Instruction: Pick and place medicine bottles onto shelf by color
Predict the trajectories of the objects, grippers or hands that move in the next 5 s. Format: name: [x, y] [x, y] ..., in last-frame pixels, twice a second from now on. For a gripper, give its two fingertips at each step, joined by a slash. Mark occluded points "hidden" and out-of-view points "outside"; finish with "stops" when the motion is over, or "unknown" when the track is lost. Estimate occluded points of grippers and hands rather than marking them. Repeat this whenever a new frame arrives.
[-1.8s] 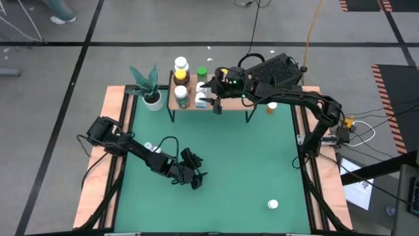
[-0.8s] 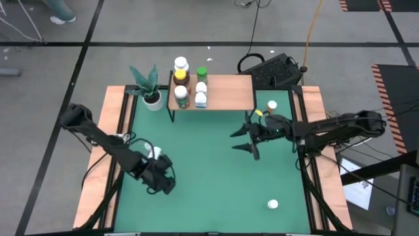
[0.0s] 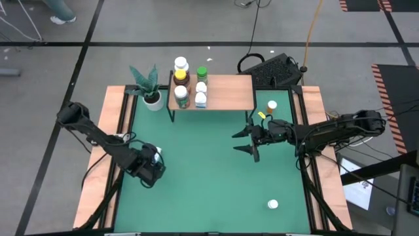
robot's left gripper: [148, 158]/[159, 165] [147, 158]/[158, 164] [150, 159]/[162, 164] [150, 153]/[161, 159] [156, 155]/[167, 162] [156, 155]/[167, 163] [158, 153]/[162, 156] [156, 153]/[158, 155] [153, 151]/[153, 152] [157, 157]/[158, 158] [165, 160]/[166, 160]

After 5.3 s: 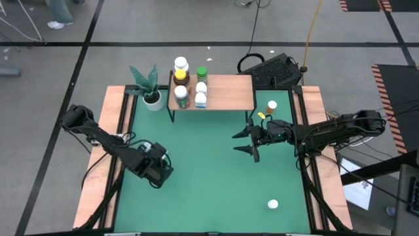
white bottle with blue label: [159, 152] [160, 154] [161, 154] [182, 157] [200, 156] [209, 150] [211, 147] [213, 144] [218, 128] [221, 110] [219, 91]
robot's left gripper: [160, 156]/[165, 161] [149, 156]/[161, 163] [154, 157]/[162, 162] [182, 156]/[187, 163] [201, 152]/[206, 160] [205, 145]/[211, 152] [207, 143]/[213, 151] [207, 142]/[214, 149] [205, 148]/[213, 161] [199, 149]/[206, 161] [204, 145]/[210, 157]
robot's right gripper: [233, 147]/[232, 137] [233, 147]/[232, 137] [233, 147]/[232, 137] [231, 156]/[228, 146] [216, 156]/[217, 143] [212, 150]/[216, 139] [212, 145]/[216, 136] [212, 145]/[214, 140] [213, 145]/[214, 138] [221, 100]/[222, 91] [217, 79]/[216, 71]

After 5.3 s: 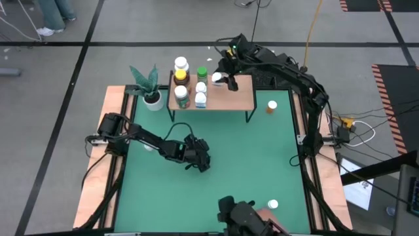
small white bottle with red label: [272, 205] [272, 205] [272, 205] [272, 205] [272, 205] [272, 205] [272, 205] [272, 205] [272, 205] [270, 203] [265, 198]
robot's left gripper: [204, 144]/[210, 156] [204, 143]/[210, 154] [204, 143]/[211, 154] [204, 143]/[211, 154] [204, 143]/[211, 154] [202, 143]/[209, 155] [202, 143]/[209, 154] [211, 150]/[216, 163] [236, 172]/[235, 188] [242, 182]/[240, 198] [241, 181]/[241, 198]
robot's right gripper: [216, 81]/[215, 73] [218, 77]/[216, 70] [218, 78]/[216, 71] [218, 79]/[217, 71] [218, 75]/[217, 64] [225, 84]/[227, 77] [227, 83]/[230, 77] [232, 111]/[233, 103] [258, 172]/[257, 164] [279, 208]/[273, 195] [279, 215]/[270, 202]

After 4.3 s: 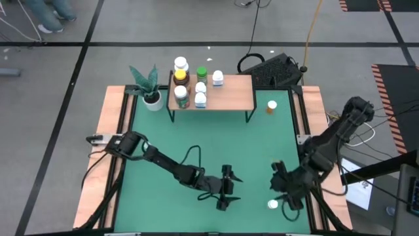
small white bottle with red label: [272, 205] [267, 200] [262, 195] [257, 191] [238, 169] [236, 167] [234, 168] [233, 171] [234, 169] [233, 158] [234, 156]
robot's left gripper: [242, 182]/[240, 198] [241, 182]/[240, 198] [241, 181]/[241, 197] [240, 181]/[240, 197] [235, 169]/[238, 184] [228, 168]/[231, 182] [227, 166]/[231, 181] [227, 166]/[230, 181] [228, 168]/[231, 183] [228, 155]/[237, 168] [233, 154]/[240, 163]
robot's right gripper: [275, 199]/[271, 189] [280, 213]/[271, 198] [278, 212]/[271, 203] [258, 196]/[256, 189] [242, 174]/[243, 168] [241, 175]/[238, 166] [236, 169]/[231, 160] [235, 170]/[233, 164] [240, 181]/[235, 175] [234, 162]/[234, 154] [233, 160]/[234, 152]

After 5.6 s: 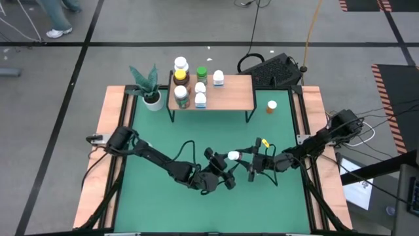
small white bottle with red label: [235, 156] [233, 156] [232, 157] [230, 173] [229, 176] [228, 175] [228, 171] [228, 163] [227, 148] [223, 121] [218, 94]
robot's left gripper: [233, 153]/[240, 163] [232, 149]/[240, 159] [235, 152]/[239, 157] [234, 168]/[234, 175] [232, 172]/[232, 180] [231, 172]/[231, 180] [231, 172]/[231, 180] [226, 168]/[228, 177] [209, 153]/[213, 164] [207, 156]/[209, 167] [205, 154]/[207, 165]
robot's right gripper: [233, 159]/[235, 152] [232, 159]/[234, 152] [231, 161]/[232, 153] [238, 175]/[236, 163] [234, 180]/[231, 168] [228, 183]/[226, 172] [228, 179]/[226, 172] [227, 176]/[226, 170] [226, 139]/[227, 132] [218, 94]/[220, 88] [215, 88]/[217, 83]

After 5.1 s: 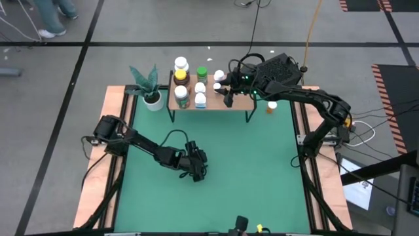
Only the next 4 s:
orange bottle with white cap: [271, 107] [271, 107] [271, 107] [271, 107] [271, 107] [271, 107] [271, 103] [272, 97] [272, 90]
robot's right gripper: [215, 88]/[217, 83] [215, 89]/[218, 82] [231, 94]/[234, 85] [269, 93]/[277, 86] [269, 104]/[276, 98] [267, 105]/[276, 98] [266, 106]/[273, 101] [269, 104]/[275, 99] [273, 91]/[280, 86]

